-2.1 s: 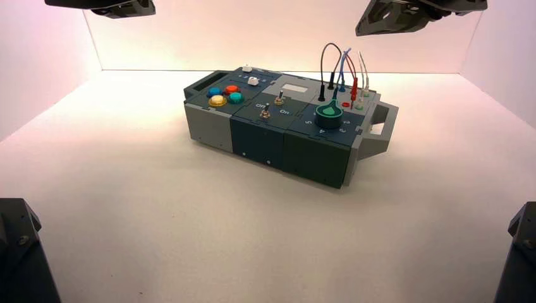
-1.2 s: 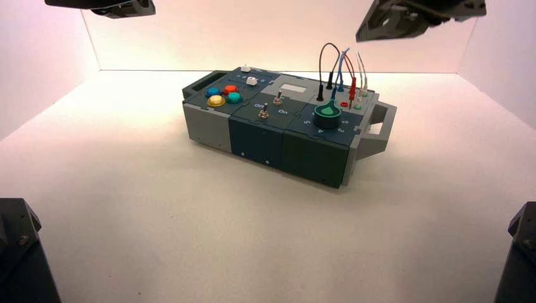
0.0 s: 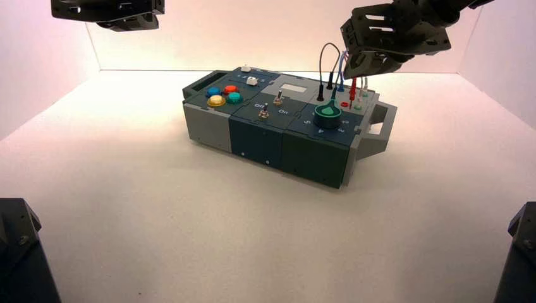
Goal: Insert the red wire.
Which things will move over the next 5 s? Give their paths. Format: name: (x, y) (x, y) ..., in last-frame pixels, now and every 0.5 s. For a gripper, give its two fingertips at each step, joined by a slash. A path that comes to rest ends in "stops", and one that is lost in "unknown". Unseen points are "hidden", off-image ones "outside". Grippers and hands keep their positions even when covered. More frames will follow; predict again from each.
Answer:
robot's right gripper: (345, 73)/(351, 73) (349, 78)/(368, 78) (355, 76)/(373, 76) (338, 79)/(359, 80) (335, 79)/(360, 79) (339, 86)/(364, 85) (350, 80)/(375, 80) (347, 81)/(372, 80) (345, 78)/(370, 78) (338, 82)/(363, 82) (338, 82)/(363, 82)

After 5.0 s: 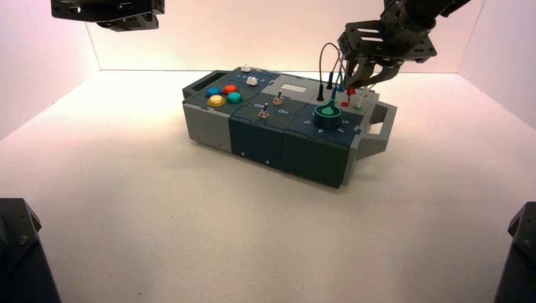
robot's right gripper: (338, 82)/(363, 82) (348, 82)/(354, 82) (349, 77)/(355, 77) (346, 74)/(352, 74) (347, 73)/(352, 72) (349, 77)/(355, 76) (347, 83)/(353, 82) (345, 84)/(350, 83) (341, 87)/(346, 86) (340, 86)/(345, 86) (344, 85)/(349, 85)

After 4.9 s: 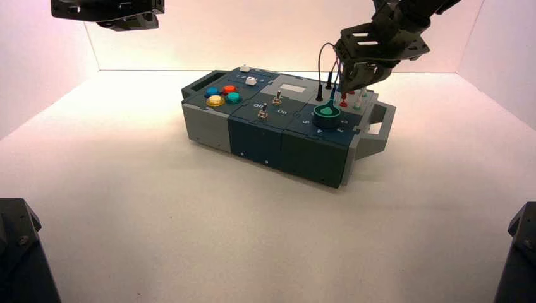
robot's right gripper: (342, 88)/(347, 87) (346, 87)/(351, 87) (346, 85)/(351, 84) (345, 82)/(351, 81) (345, 81)/(350, 80) (344, 88)/(349, 87) (342, 94)/(347, 93) (338, 96)/(343, 95) (338, 94)/(346, 93) (334, 96)/(350, 93) (336, 77)/(353, 75)

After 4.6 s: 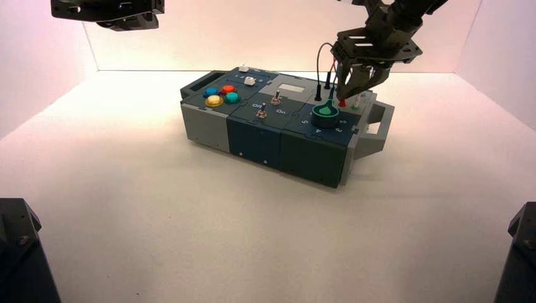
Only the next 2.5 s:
robot's right gripper: (334, 95)/(350, 93) (337, 74)/(355, 71) (345, 60)/(363, 57) (357, 42)/(376, 39) (380, 24)/(403, 22) (389, 17)/(413, 14)

